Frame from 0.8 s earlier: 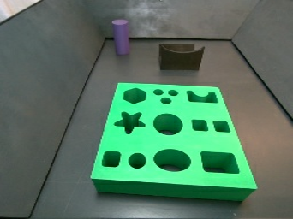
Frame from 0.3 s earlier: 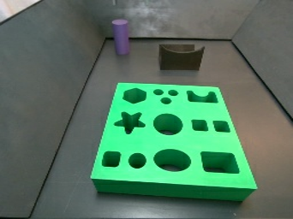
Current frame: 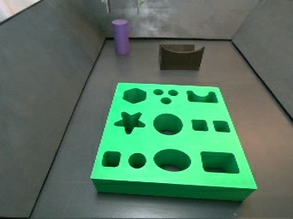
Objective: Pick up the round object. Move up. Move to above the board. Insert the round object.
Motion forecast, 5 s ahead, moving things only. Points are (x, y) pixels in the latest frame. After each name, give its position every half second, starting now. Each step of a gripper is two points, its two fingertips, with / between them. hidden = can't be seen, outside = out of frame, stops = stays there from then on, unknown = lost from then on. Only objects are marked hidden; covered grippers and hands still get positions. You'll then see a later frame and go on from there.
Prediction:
purple cylinder: (121, 37) (121, 37) (124, 37) (125, 36) (125, 35) (126, 26) (126, 13) (127, 3) (130, 2) (135, 0) (141, 2)
gripper: (138, 12)/(112, 12) (137, 28)/(113, 29) (131, 33)/(120, 33) (131, 32)/(120, 32) (131, 32)/(120, 33) (130, 19)/(118, 20) (134, 5)/(121, 5) outside outside outside outside

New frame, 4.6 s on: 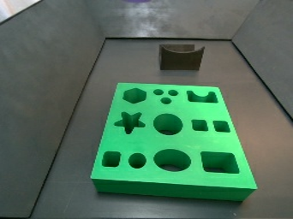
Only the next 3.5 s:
purple cylinder: (136, 0) (142, 2) (147, 4) (154, 22) (162, 52) (170, 78) (174, 95) (172, 104)
gripper: outside outside outside (173, 8)/(141, 8) (178, 50)/(149, 50) (186, 73)/(159, 73) (189, 93)/(165, 92) (183, 109)/(162, 108)

